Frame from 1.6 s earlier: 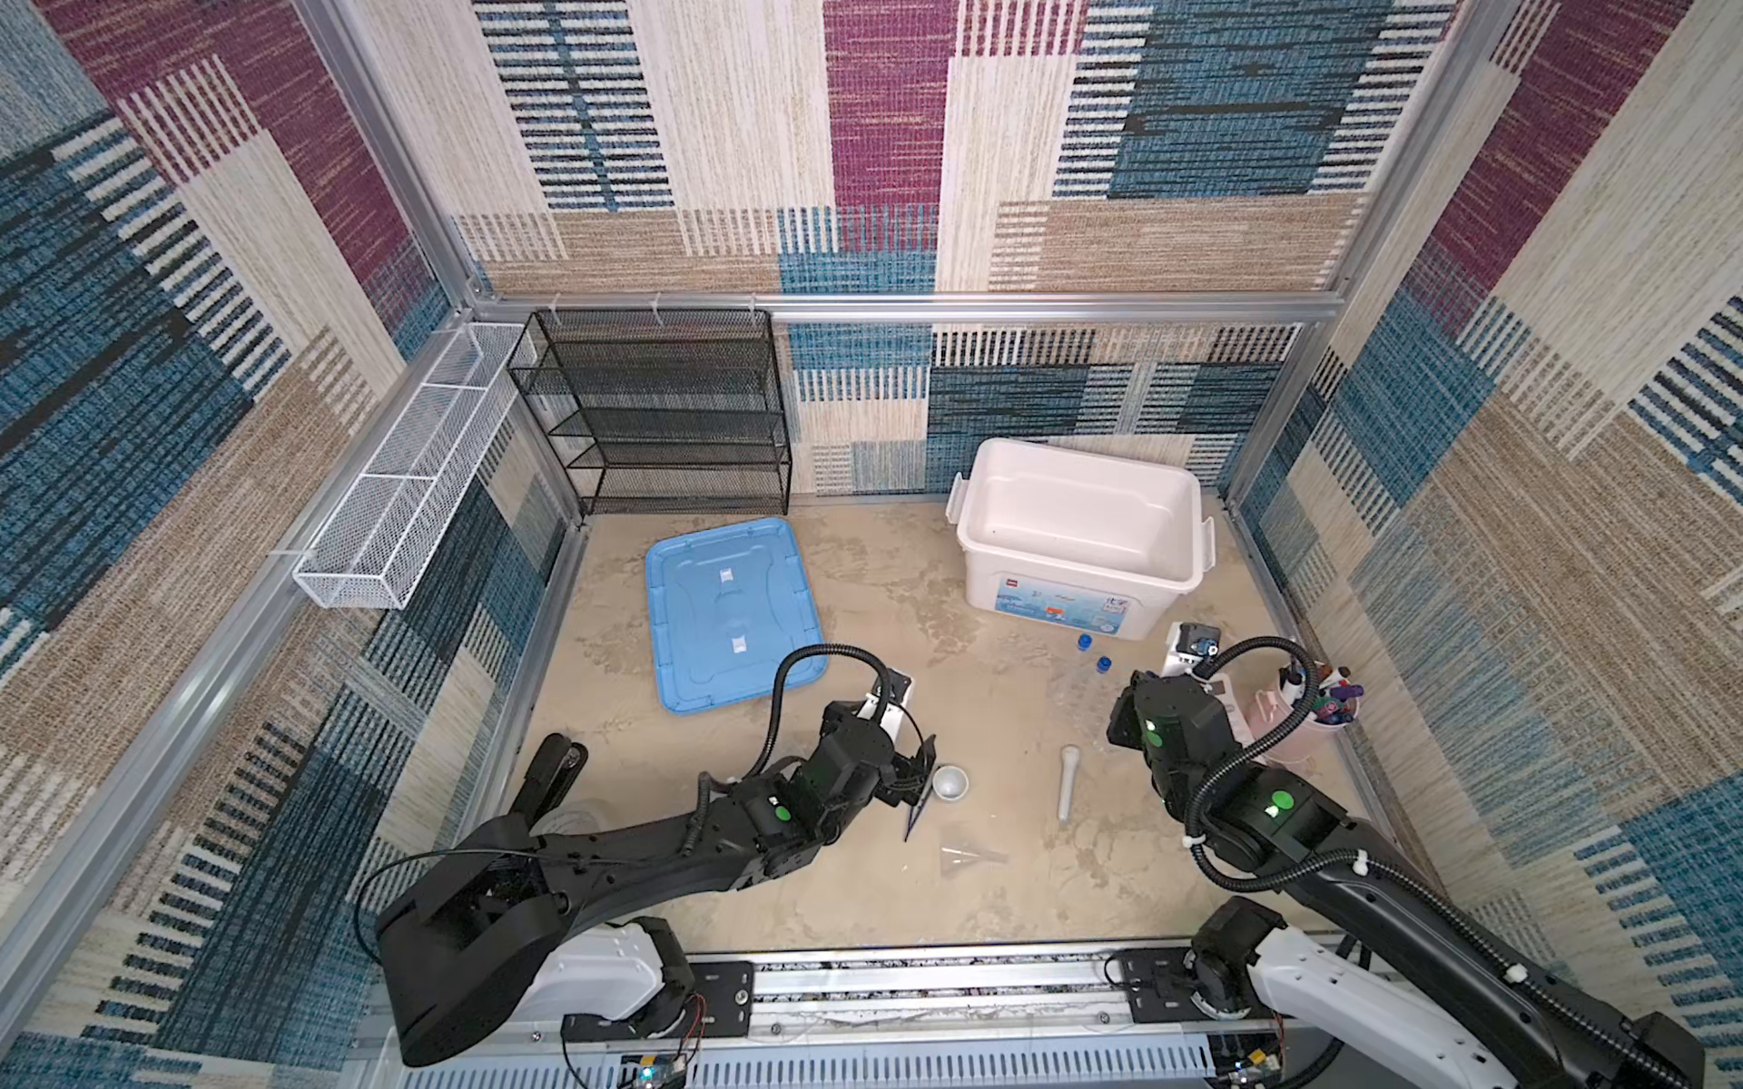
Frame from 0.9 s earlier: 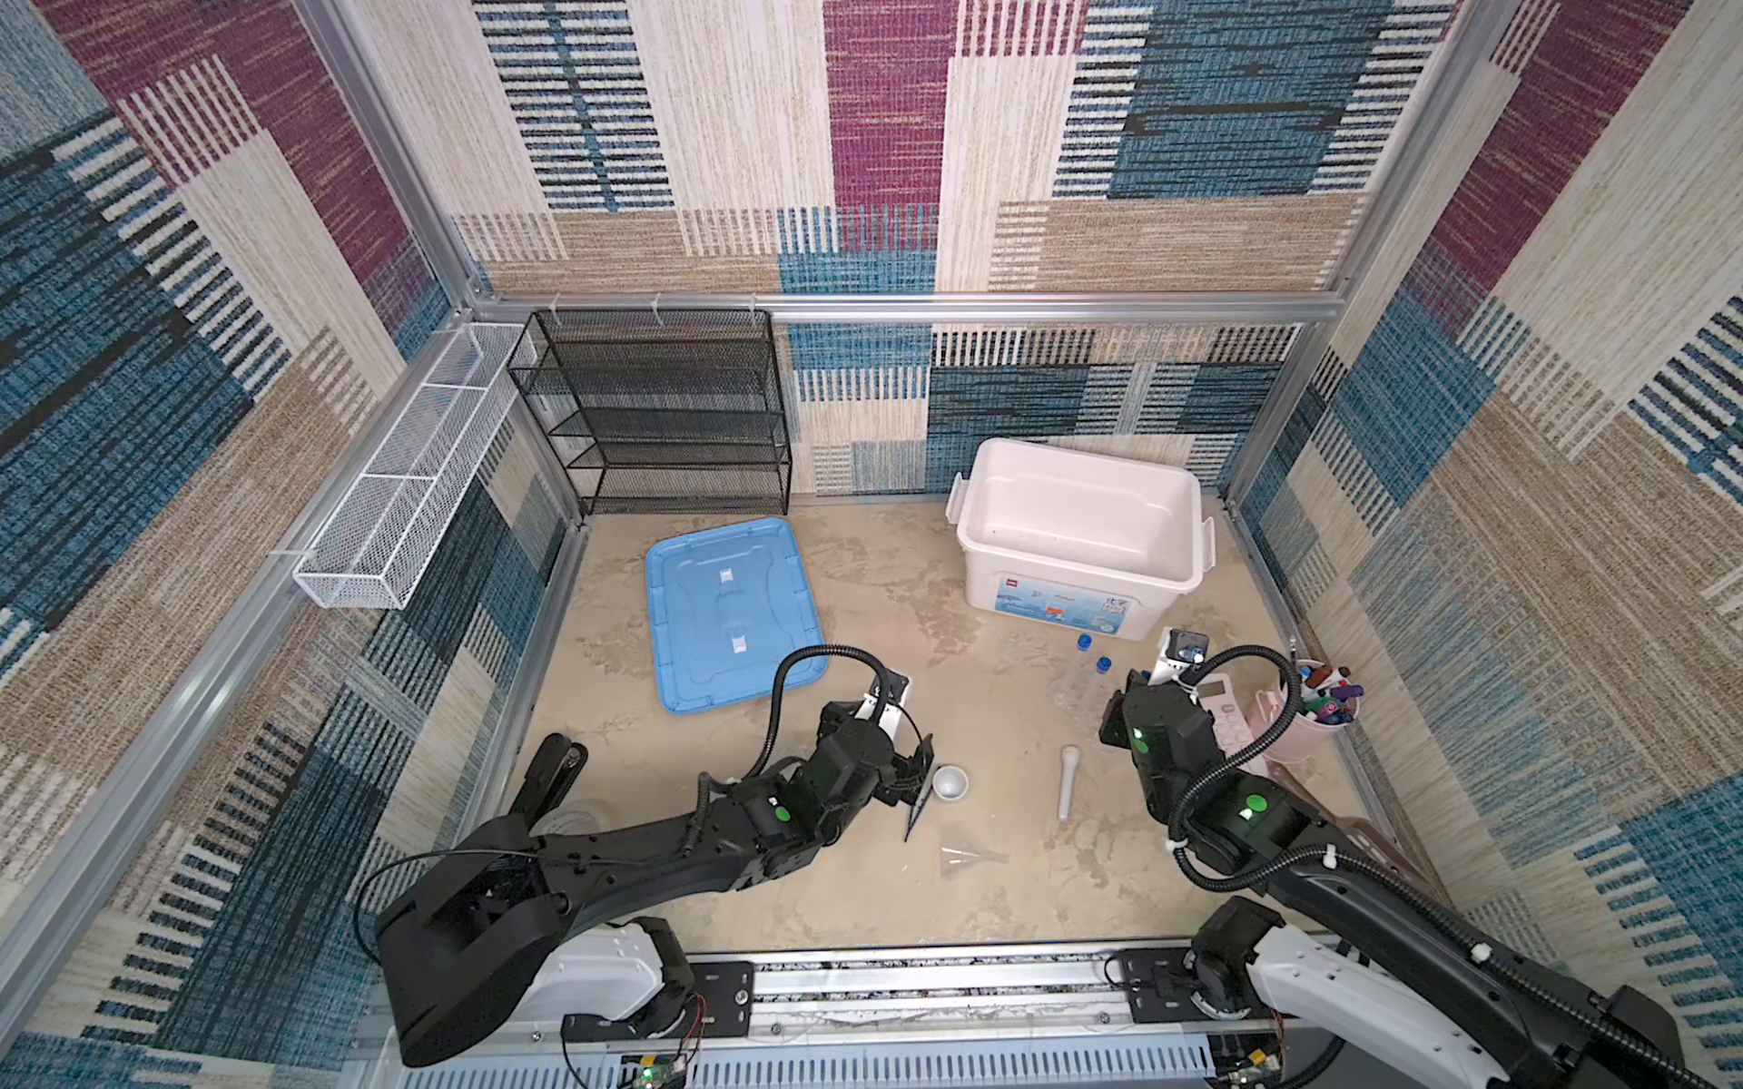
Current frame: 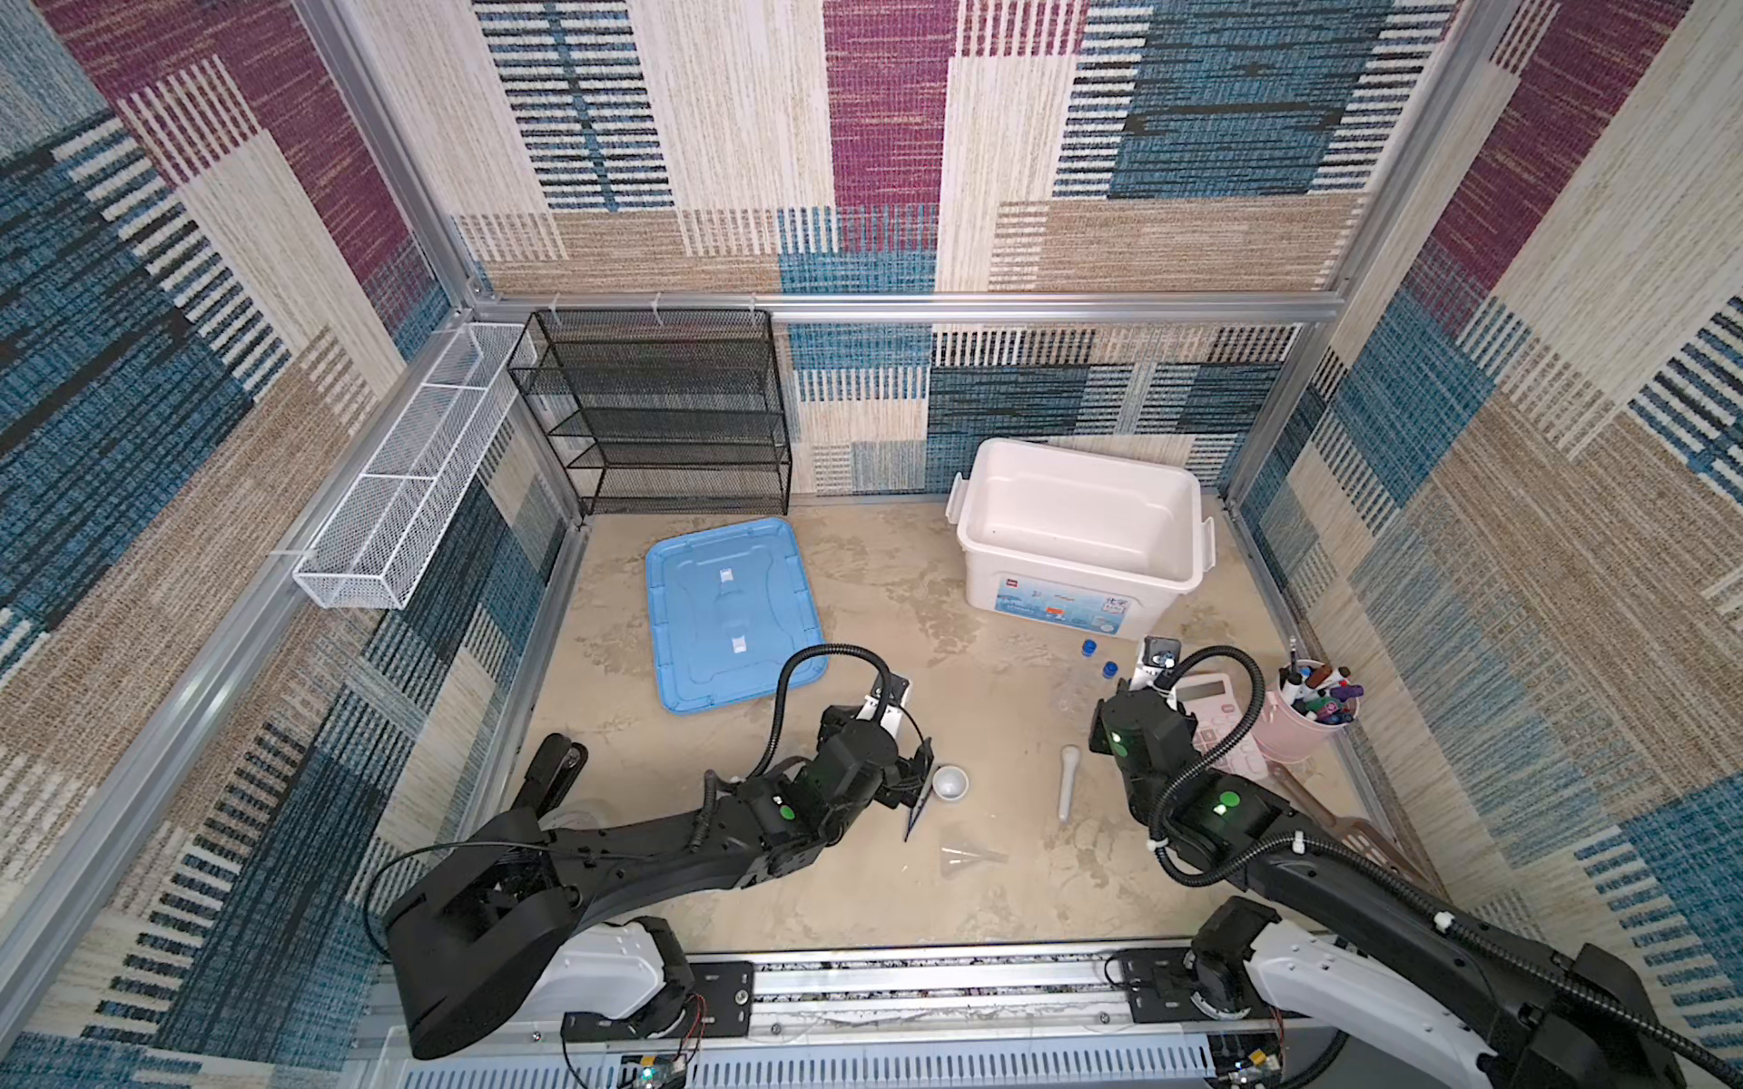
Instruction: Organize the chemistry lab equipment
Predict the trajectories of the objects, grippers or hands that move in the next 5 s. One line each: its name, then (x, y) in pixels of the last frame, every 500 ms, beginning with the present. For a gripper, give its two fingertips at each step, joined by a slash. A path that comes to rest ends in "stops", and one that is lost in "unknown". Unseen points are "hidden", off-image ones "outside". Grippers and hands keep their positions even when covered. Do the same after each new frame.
white plastic bin: (1081, 536) (1081, 536) (1081, 536) (1081, 536) (1081, 536) (1081, 536) (1081, 536) (1081, 536) (1081, 536) (1078, 535) (1037, 536)
robot's left gripper: (866, 712)/(928, 742) (862, 712)/(924, 742) (859, 711)/(922, 741) (858, 712)/(921, 742) (858, 711)/(921, 741) (857, 711)/(920, 741) (853, 711)/(917, 741) (841, 713)/(906, 741) (832, 716)/(898, 744) (820, 721)/(888, 747) (816, 724)/(884, 750)
robot's right gripper: (1121, 684)/(1134, 686) (1115, 683)/(1128, 685) (1113, 682)/(1126, 684) (1110, 683)/(1124, 684) (1102, 682)/(1130, 685) (1107, 654)/(1165, 663) (1152, 595)/(1224, 611) (1192, 559)/(1254, 579) (1181, 553)/(1222, 566) (1169, 549)/(1198, 556) (1148, 535)/(1162, 537)

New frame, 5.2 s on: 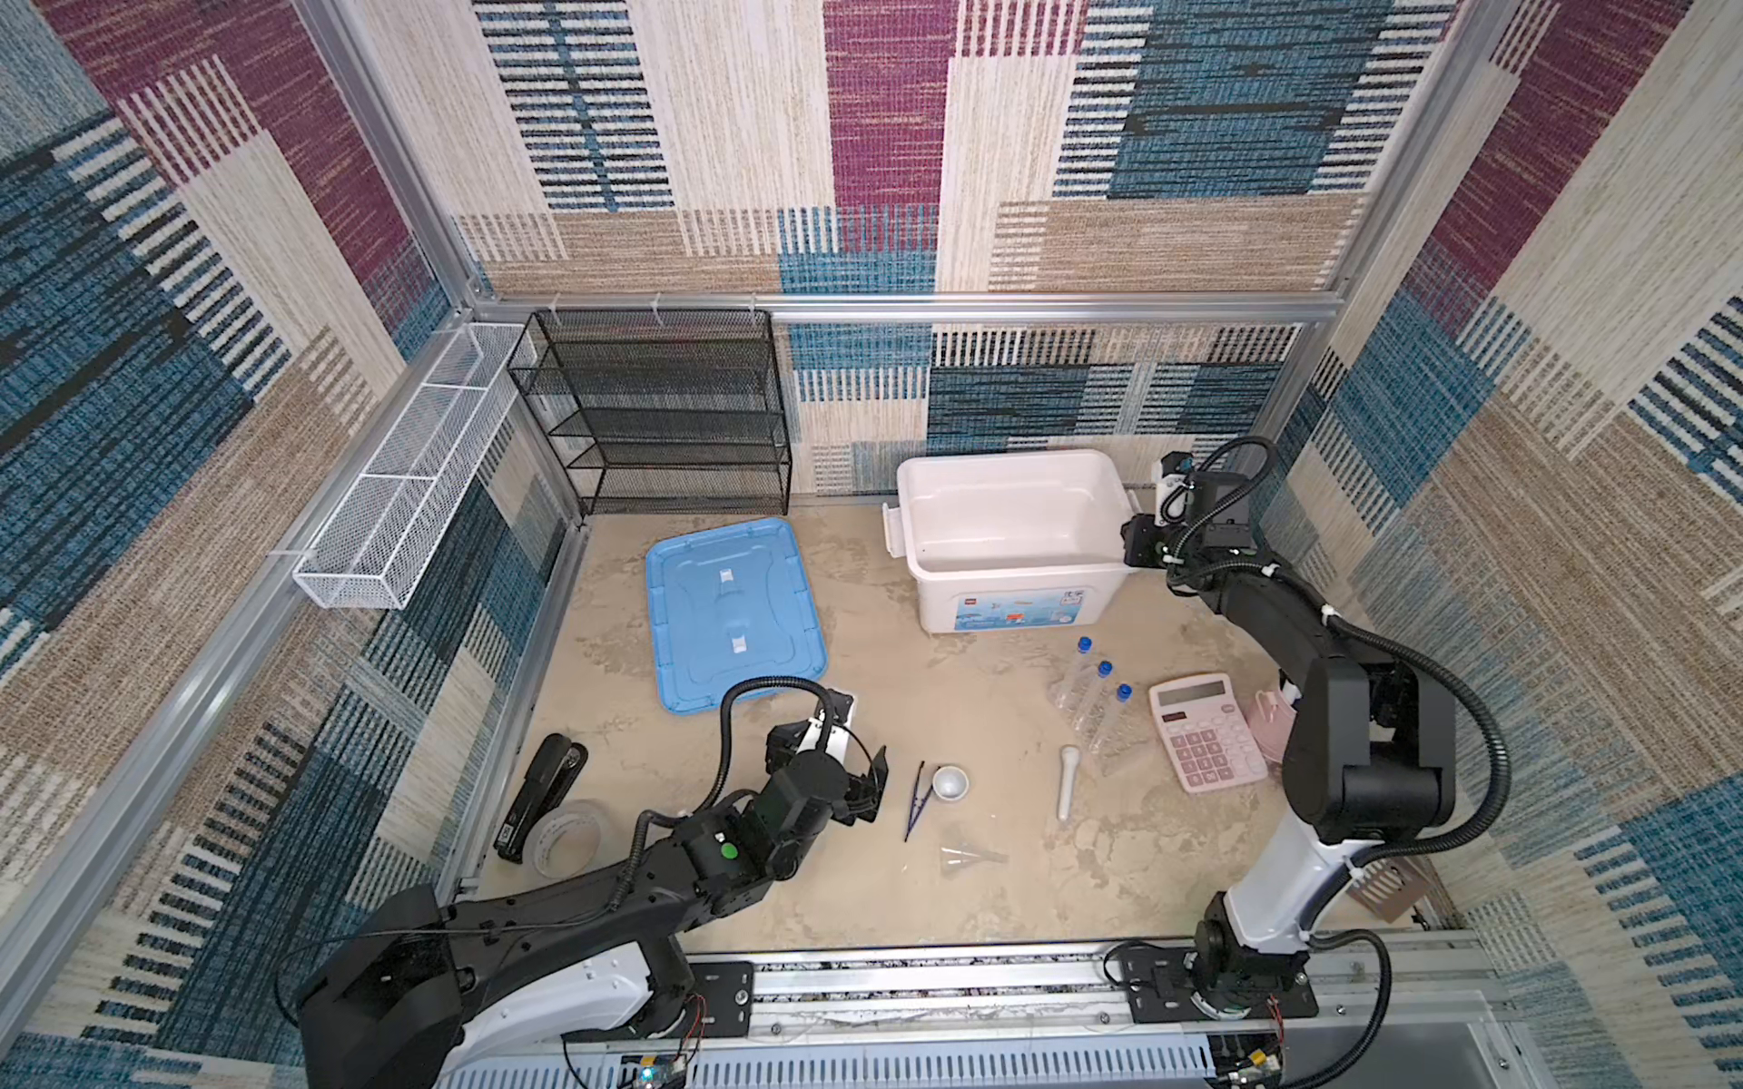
white plastic bin: (1016, 539) (972, 558) (950, 572) stops
robot's left gripper: (814, 724)/(882, 749) (797, 725)/(867, 747) (762, 732)/(837, 744) (722, 748)/(797, 749) (744, 785)/(789, 787) (763, 786)/(802, 786) (764, 794)/(806, 794) (777, 791)/(819, 793) (789, 789)/(833, 792) (801, 797)/(836, 801) (806, 797)/(836, 800)
robot's right gripper: (1122, 530)/(1135, 531) (1081, 538)/(1093, 538) (1058, 554)/(1071, 554) (1058, 561)/(1085, 561) (1055, 558)/(1100, 557) stops

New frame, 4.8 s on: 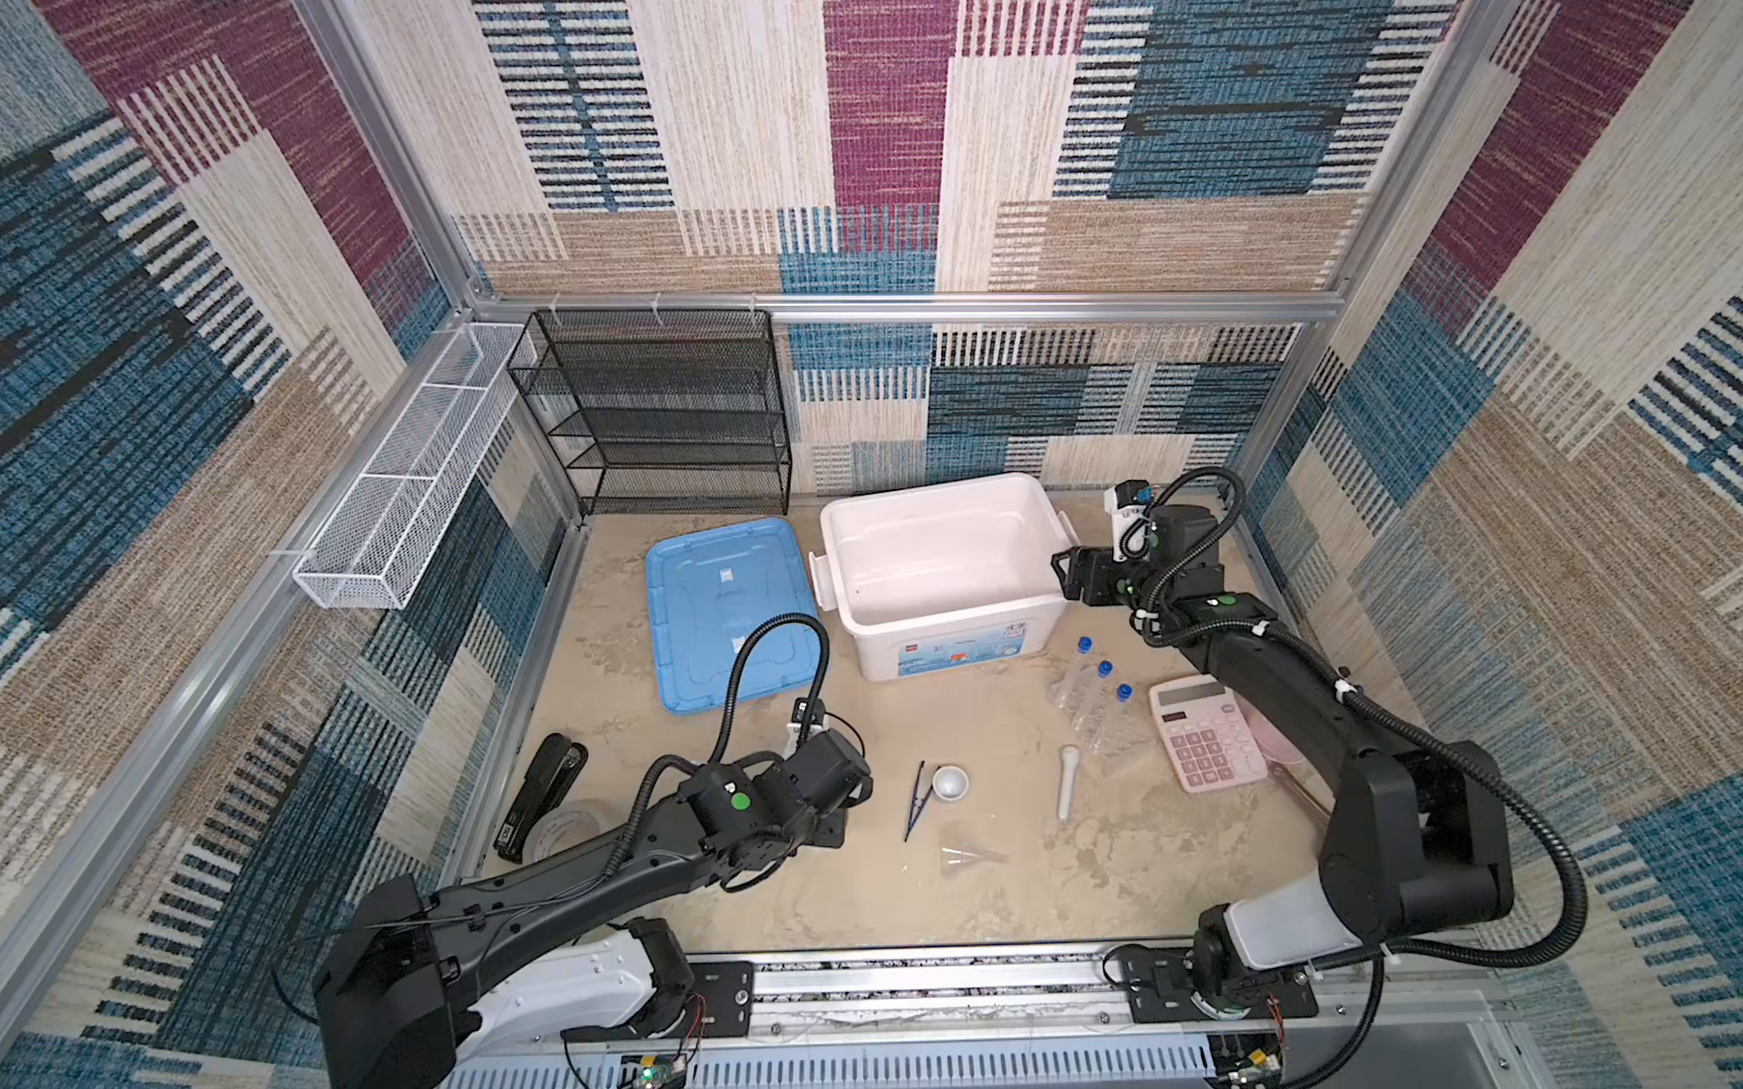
robot's left gripper: (804, 798)/(836, 801) (805, 798)/(833, 802) (804, 800)/(829, 803) (808, 800)/(827, 802) (809, 799)/(826, 801) (810, 787)/(828, 790) (812, 768)/(830, 771) (808, 747)/(826, 750) (805, 709)/(824, 712) (809, 637)/(828, 640) (831, 574)/(850, 578)

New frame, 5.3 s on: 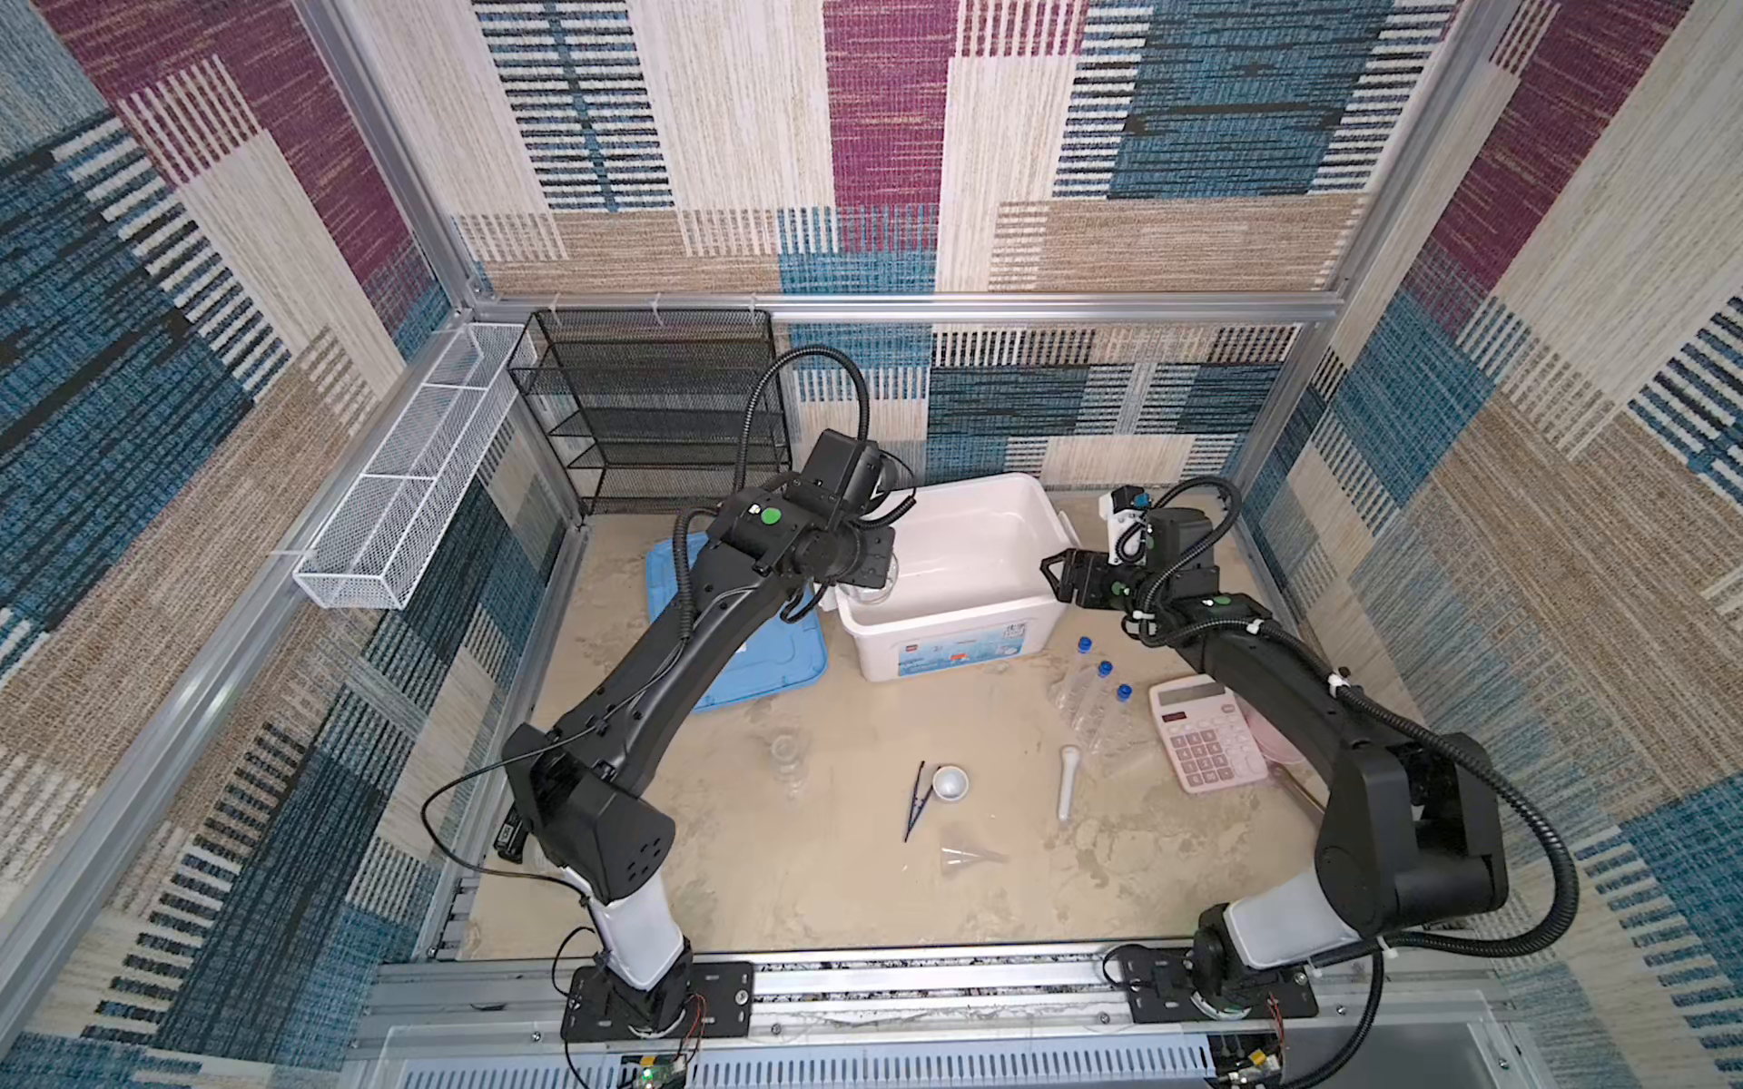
clear glass flask: (871, 572) (888, 576) (890, 594) (888, 603) stops
robot's left gripper: (856, 552)/(873, 555) (882, 552)/(898, 555) (889, 572)/(903, 575) (890, 586)/(905, 590) (892, 595)/(905, 598) (892, 603)/(906, 607) (893, 604)/(907, 608) (893, 604)/(908, 608) (883, 606)/(914, 613) (874, 594)/(927, 607) (869, 553)/(934, 567)

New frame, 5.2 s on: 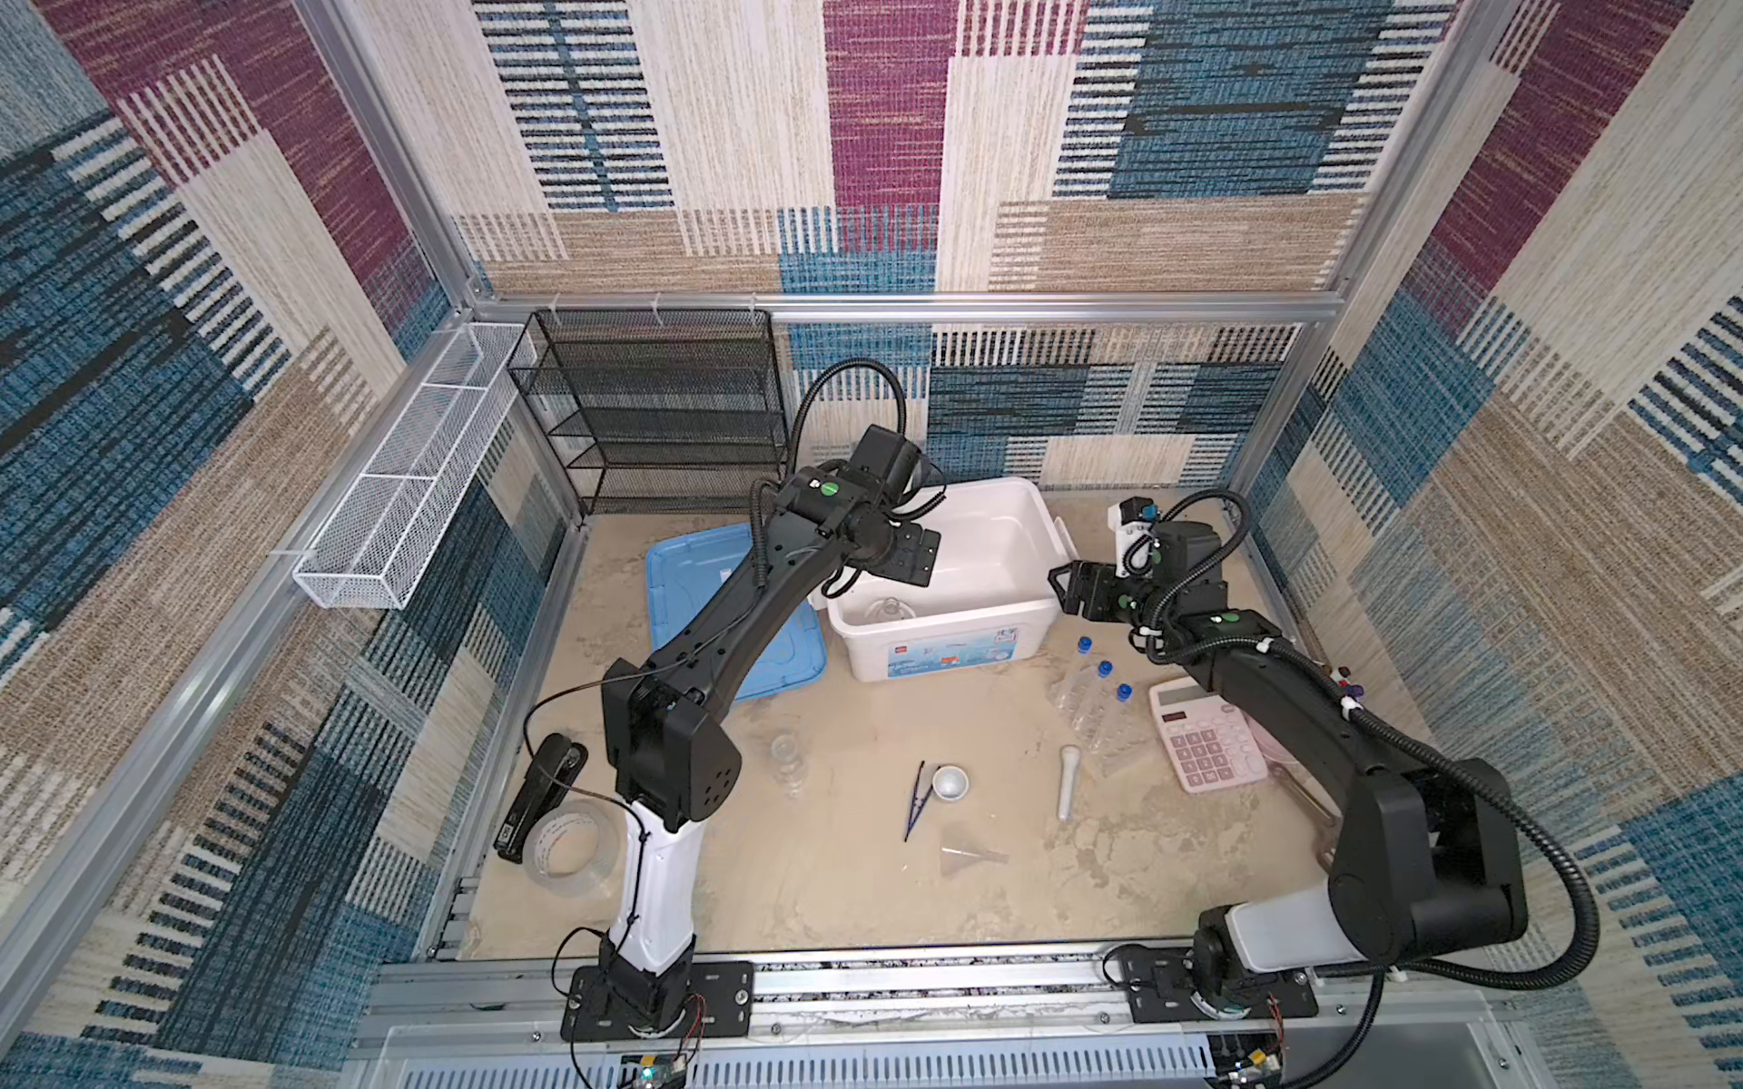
robot's left gripper: (858, 550)/(925, 566) (767, 639)/(842, 653) (746, 733)/(814, 735) (768, 747)/(817, 746) (772, 748)/(812, 747) (767, 753)/(806, 752) (770, 751)/(799, 751) (774, 745)/(799, 745) (779, 715)/(805, 716) (784, 656)/(811, 658) (814, 571)/(840, 575)

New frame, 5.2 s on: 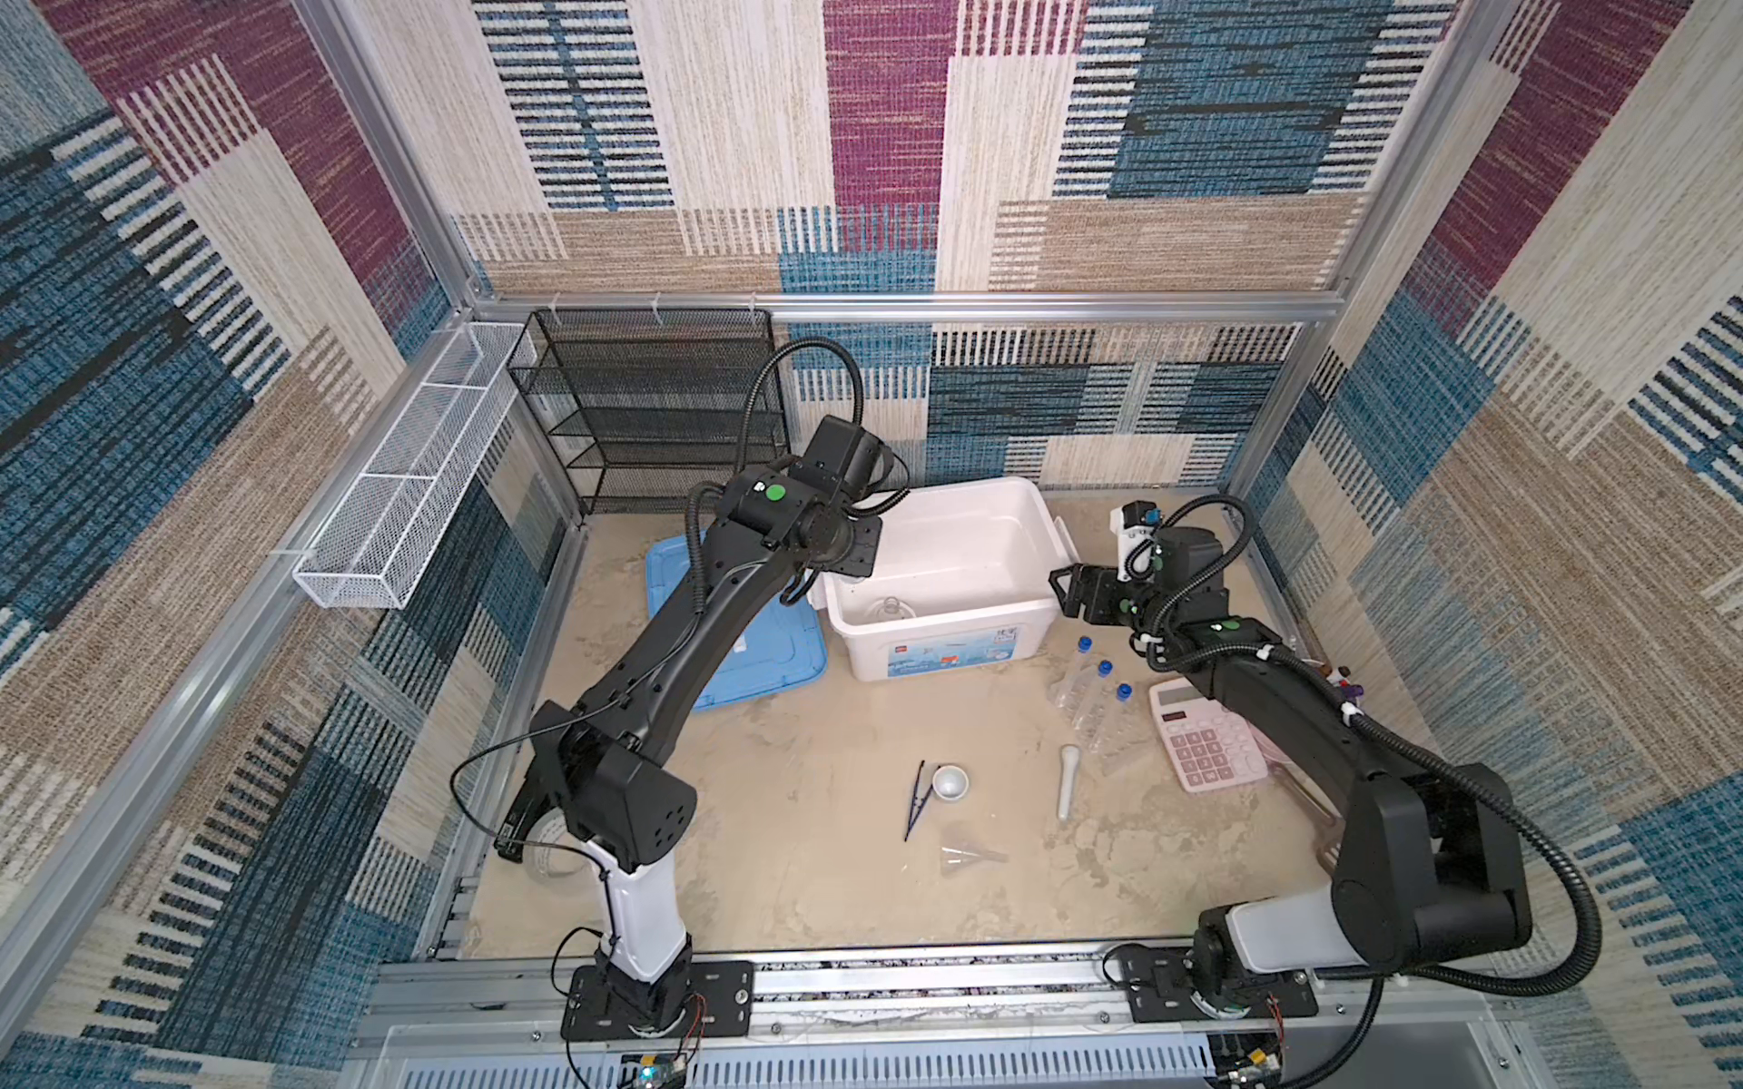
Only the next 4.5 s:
robot's left gripper: (832, 544)/(858, 550) (861, 533)/(884, 540) (869, 552)/(890, 560) (867, 561)/(887, 569) (863, 565)/(883, 573) (860, 569)/(881, 577) (851, 561)/(890, 578) (849, 534)/(898, 552) (840, 511)/(900, 529) (788, 546)/(860, 566)
robot's right gripper: (1052, 576)/(1102, 580) (1054, 574)/(1104, 577) (1055, 577)/(1105, 580) (1056, 583)/(1106, 587) (1057, 585)/(1108, 589) (1062, 582)/(1115, 583) (1089, 573)/(1147, 575) (1076, 595)/(1131, 597) (1008, 629)/(1062, 620) (945, 740)/(990, 706)

